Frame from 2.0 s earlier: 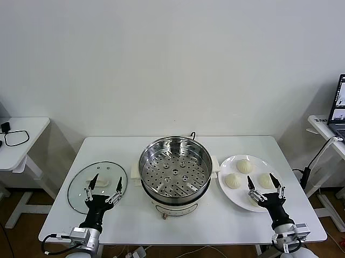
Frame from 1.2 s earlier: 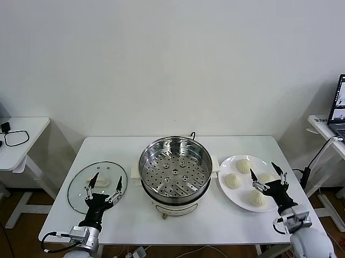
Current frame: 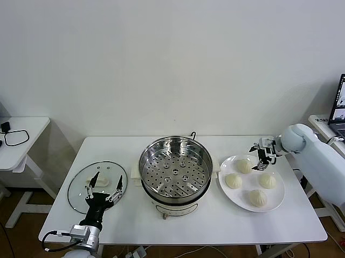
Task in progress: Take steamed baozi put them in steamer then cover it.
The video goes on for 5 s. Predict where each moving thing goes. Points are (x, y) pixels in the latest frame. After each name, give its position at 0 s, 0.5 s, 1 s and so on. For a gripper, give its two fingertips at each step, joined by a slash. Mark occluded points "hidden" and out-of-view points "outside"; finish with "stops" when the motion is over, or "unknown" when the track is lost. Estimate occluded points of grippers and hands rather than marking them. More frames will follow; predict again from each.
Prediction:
white baozi: (244, 166) (244, 166) (244, 166) (244, 166) (245, 162) (238, 151) (214, 140) (191, 134) (177, 148) (175, 155) (174, 157)
robot's left gripper: (100, 171)/(124, 174) (100, 172)/(123, 175) (99, 173)/(123, 176) (100, 173)/(123, 176) (100, 174)/(123, 177) (98, 174)/(122, 177) (93, 174)/(117, 177) (85, 174)/(109, 176) (81, 175)/(106, 177) (80, 175)/(105, 177) (77, 174)/(102, 176)
robot's right gripper: (250, 150)/(253, 167) (247, 154)/(251, 170) (246, 156)/(249, 173) (245, 157)/(248, 172) (247, 152)/(251, 167) (237, 132)/(247, 147) (203, 124)/(221, 134) (175, 136)/(193, 141) (168, 151)/(185, 154) (166, 155)/(183, 158) (164, 148)/(184, 154)

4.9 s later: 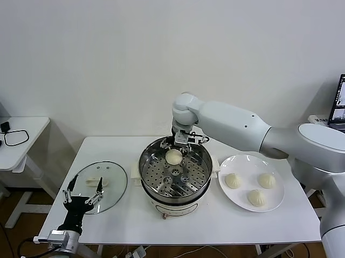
white baozi: (233, 181) (233, 181) (233, 181) (233, 181) (233, 181) (233, 181) (232, 181) (233, 180) (242, 169) (227, 157) (190, 155)
robot's left gripper: (78, 174)/(103, 176) (78, 173)/(103, 175) (85, 173)/(110, 175) (91, 173)/(115, 176) (92, 174)/(116, 177) (91, 175)/(115, 178) (91, 175)/(115, 178) (92, 174)/(116, 177) (94, 173)/(119, 176) (95, 172)/(119, 176) (90, 172)/(115, 175)
robot's right gripper: (164, 152)/(183, 157) (194, 131)/(211, 145) (232, 144)/(243, 162) (239, 161)/(245, 179) (236, 167)/(241, 185) (232, 169)/(237, 187) (232, 171)/(236, 188) (234, 172)/(238, 186) (243, 159)/(247, 174) (221, 148)/(226, 166) (182, 149)/(186, 166)

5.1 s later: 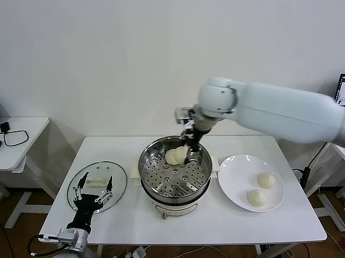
white baozi: (182, 155) (161, 166) (155, 171) stops
white baozi: (257, 198) (257, 198) (257, 198) (257, 198) (257, 198) (257, 198) (257, 198) (257, 198) (256, 189) (249, 167) (219, 143)
robot's right gripper: (176, 151)/(180, 168) (158, 161)/(161, 176) (154, 162)/(157, 181) (188, 144)/(194, 164) (243, 159)/(252, 179) (257, 179)/(266, 199) (256, 185)/(264, 205) (255, 188)/(262, 205) (256, 185)/(263, 201) (245, 151)/(254, 167) (205, 136)/(221, 148)

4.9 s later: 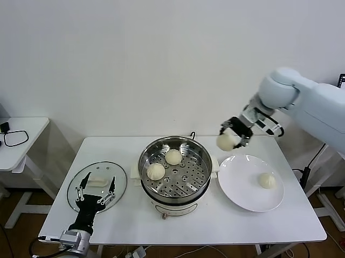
white baozi: (226, 142) (192, 149) (176, 171) (172, 184) (171, 187) stops
robot's left gripper: (91, 172)/(116, 176) (88, 172)/(113, 176) (86, 173)/(110, 176) (84, 174)/(108, 177) (83, 174)/(107, 177) (84, 174)/(109, 177) (88, 173)/(113, 177) (93, 172)/(118, 176) stops
robot's right gripper: (213, 135)/(229, 148) (180, 150)/(199, 155) (165, 174)/(184, 176) (162, 187)/(182, 188) (161, 191)/(183, 192) (172, 167)/(195, 174) (229, 155)/(244, 172) (262, 161)/(270, 180) (270, 165)/(276, 184) (267, 169)/(272, 187) (267, 171)/(272, 187)

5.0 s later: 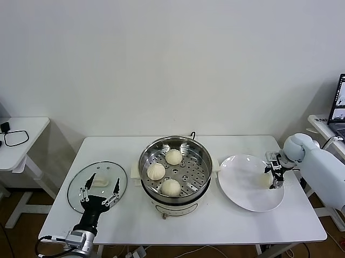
white baozi: (267, 181) (266, 181) (254, 167) (240, 156) (216, 162) (191, 168) (193, 171) (191, 173) stops
robot's left gripper: (96, 173)/(120, 177) (97, 172)/(122, 177) (97, 171)/(122, 176) (97, 170)/(121, 174) (93, 168)/(117, 173) (88, 170)/(112, 174) (86, 171)/(111, 174) (86, 171)/(111, 175) (88, 171)/(112, 175) (92, 170)/(116, 174) (92, 168)/(117, 172)
robot's right gripper: (267, 171)/(272, 187) (268, 171)/(272, 186) (264, 156)/(269, 172) (232, 146)/(237, 164) (201, 153)/(207, 171) (191, 162)/(197, 178) (192, 165)/(197, 181) (190, 166)/(195, 182) (189, 154)/(194, 173) (203, 135)/(205, 156) (224, 108)/(215, 128)

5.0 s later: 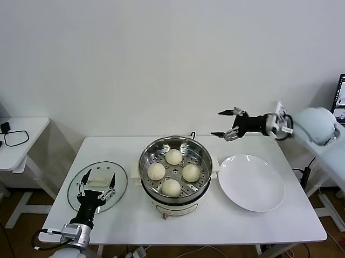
glass lid with cream handle: (98, 188) (98, 188) (98, 188) (98, 188) (98, 188) (98, 188) (98, 188) (98, 187) (96, 185) (93, 182) (97, 170)
robot's left gripper: (92, 168)/(117, 172) (100, 167)/(123, 172) (100, 167)/(124, 173) (91, 170)/(111, 179) (88, 176)/(99, 188) (92, 172)/(99, 183) (95, 166)/(101, 177) (99, 162)/(103, 172) (102, 167)/(104, 170) (98, 163)/(99, 165) (88, 149)/(89, 150)
robot's right gripper: (224, 108)/(215, 128) (266, 106)/(244, 115) (283, 145)/(259, 147) (284, 163)/(260, 162) (284, 168)/(261, 166) (284, 171)/(261, 169) stops

